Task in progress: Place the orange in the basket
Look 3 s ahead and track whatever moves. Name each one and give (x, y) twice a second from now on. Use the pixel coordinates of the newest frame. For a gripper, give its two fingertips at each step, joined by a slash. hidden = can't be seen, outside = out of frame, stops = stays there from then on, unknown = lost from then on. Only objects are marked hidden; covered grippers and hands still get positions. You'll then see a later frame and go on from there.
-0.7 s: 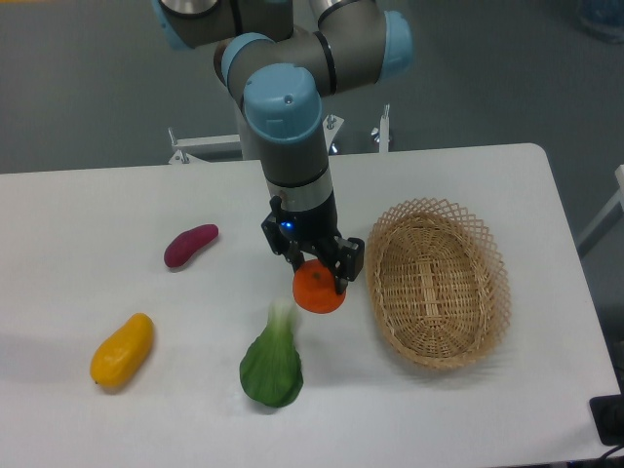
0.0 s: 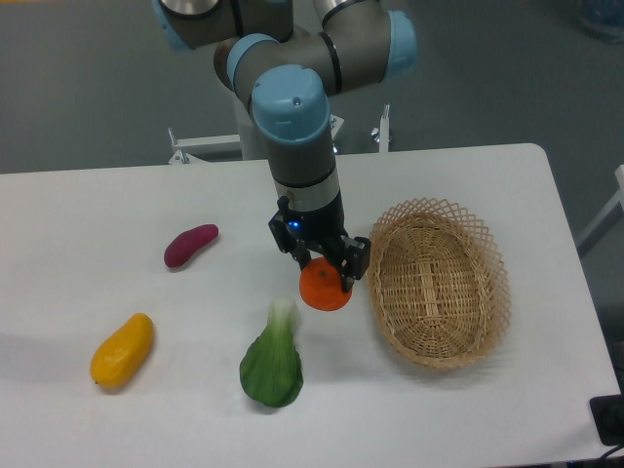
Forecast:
orange: (326, 285) (339, 275) (382, 262) (416, 256) (416, 267) (413, 271) (413, 274)
gripper: (347, 285)/(311, 272) (359, 278)/(325, 263) (411, 246)/(380, 228) (436, 260)/(403, 247) (433, 267)/(399, 256) (434, 269)/(394, 255) (450, 271)/(400, 254)

